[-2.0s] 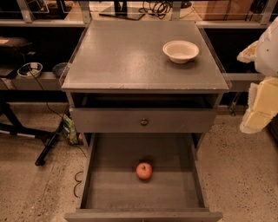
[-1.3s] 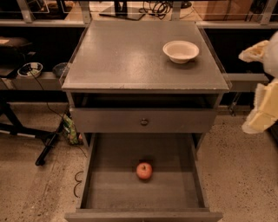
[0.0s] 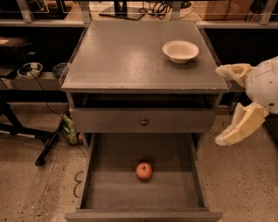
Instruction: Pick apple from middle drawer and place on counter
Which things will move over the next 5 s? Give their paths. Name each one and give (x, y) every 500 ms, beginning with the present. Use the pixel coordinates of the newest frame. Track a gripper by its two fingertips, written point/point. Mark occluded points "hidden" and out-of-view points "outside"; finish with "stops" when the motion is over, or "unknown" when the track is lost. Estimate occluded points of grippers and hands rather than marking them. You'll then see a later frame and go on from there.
robot gripper: (217, 70)/(217, 141) (200, 82)/(197, 148) (195, 88)/(190, 153) (196, 91)/(190, 156) (195, 98)/(189, 161) (188, 104)/(183, 163) (179, 106)/(175, 161) (178, 108)/(173, 162) (177, 110)/(172, 163) (175, 113)/(171, 164) (174, 118)/(171, 167)

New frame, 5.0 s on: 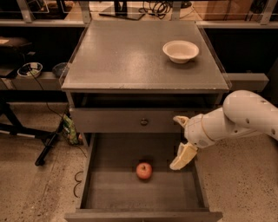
robot gripper: (174, 118)/(171, 167) (171, 123)/(168, 170) (165, 127)/(164, 173) (166, 128)/(164, 174) (165, 131)/(161, 176) (162, 134)/(159, 178) (160, 137)/(156, 178) (157, 136)/(152, 176) (157, 137)/(152, 178) (156, 140)/(151, 180) (155, 143)/(150, 182)

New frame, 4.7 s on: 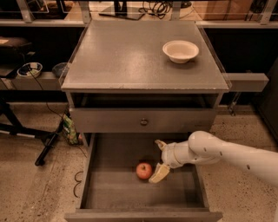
robot gripper: (156, 141)/(150, 181) (155, 144)/(150, 183) (154, 146)/(148, 183) (150, 147)/(146, 183) (149, 147)/(143, 182) (149, 147)/(141, 182) (149, 148)/(141, 182) (147, 151)/(140, 181) (144, 156)/(139, 173) (144, 157)/(139, 174) (143, 158)/(139, 176)

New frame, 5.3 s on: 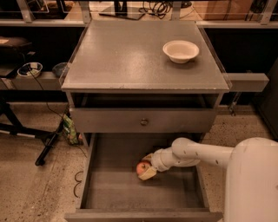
red apple: (144, 169) (144, 167) (145, 166) (145, 165) (144, 162) (143, 158) (141, 151) (140, 138) (140, 129) (139, 123) (136, 109)
robot gripper: (142, 159)/(139, 177) (142, 158)/(138, 176) (143, 156)/(139, 176) (143, 154)/(139, 175) (142, 151)/(137, 173) (141, 146)/(136, 169) (139, 138)/(133, 163) (138, 124)/(131, 150) (138, 115)/(130, 141) (138, 108)/(129, 135) (136, 93)/(126, 121)

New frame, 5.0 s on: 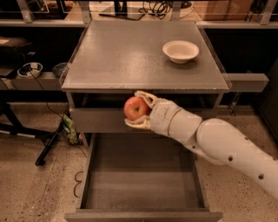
red apple: (136, 109) (131, 95) (129, 83) (128, 77) (128, 75) (128, 63) (127, 53) (128, 54) (130, 58) stops
robot gripper: (136, 93)/(126, 121) (134, 78)/(120, 108) (132, 66)/(118, 96) (131, 60)/(117, 90) (130, 59)/(117, 89) (128, 47)/(119, 77) (127, 39)/(119, 67) (128, 40)/(119, 66) (130, 45)/(121, 70) (131, 49)/(122, 72) (131, 48)/(122, 71)

